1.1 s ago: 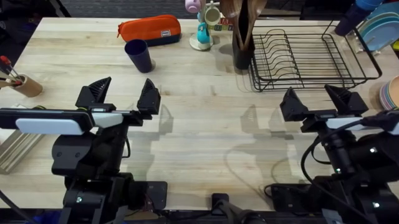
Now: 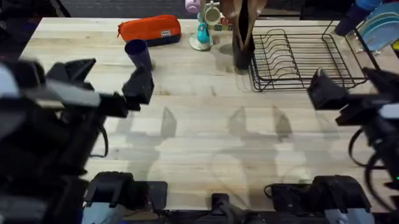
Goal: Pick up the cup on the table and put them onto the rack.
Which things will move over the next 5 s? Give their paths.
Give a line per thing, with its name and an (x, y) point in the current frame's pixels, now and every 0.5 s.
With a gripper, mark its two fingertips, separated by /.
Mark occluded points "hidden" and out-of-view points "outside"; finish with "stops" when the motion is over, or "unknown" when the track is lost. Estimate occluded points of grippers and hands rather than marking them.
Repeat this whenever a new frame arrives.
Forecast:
dark purple cup: (139, 55) (139, 55) (139, 55) (139, 55) (139, 55) (139, 55) (139, 55) (140, 56) (151, 54) (193, 36) (230, 25)
robot's left gripper: (94, 59)/(138, 63) (91, 6)/(137, 15) outside/(144, 14) outside/(145, 13) (128, 29)/(157, 39) (135, 38)/(161, 47) (140, 48)/(164, 56) (153, 56)/(157, 57) (153, 55)/(153, 55) (190, 20)/(190, 20) (267, 24)/(267, 24)
robot's right gripper: (324, 67)/(368, 67) (332, 17)/(379, 18) outside (317, 4)/outside (317, 5)/outside (317, 5)/outside (317, 5)/outside (317, 5)/outside (317, 5)/outside outside (360, 12)/outside

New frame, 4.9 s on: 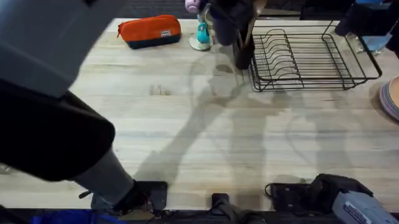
dark purple cup: (227, 22) (242, 36) (256, 51) (268, 63) stops
robot's left gripper: (240, 22)/(240, 22) (291, 19)/(291, 19) (283, 54)/(283, 54) (278, 65)/(278, 65) (274, 66)/(281, 74) (273, 67)/(280, 75) (284, 49)/(292, 58) (274, 33)/(297, 58) outside/(280, 28) (188, 6)/(217, 31) (122, 23)/(159, 45)
robot's right gripper: (362, 9)/outside (360, 12)/outside (360, 12)/outside (360, 12)/outside (358, 14)/outside (357, 17)/outside (357, 17)/outside (357, 17)/outside (357, 17)/outside (357, 17)/outside (352, 14)/outside

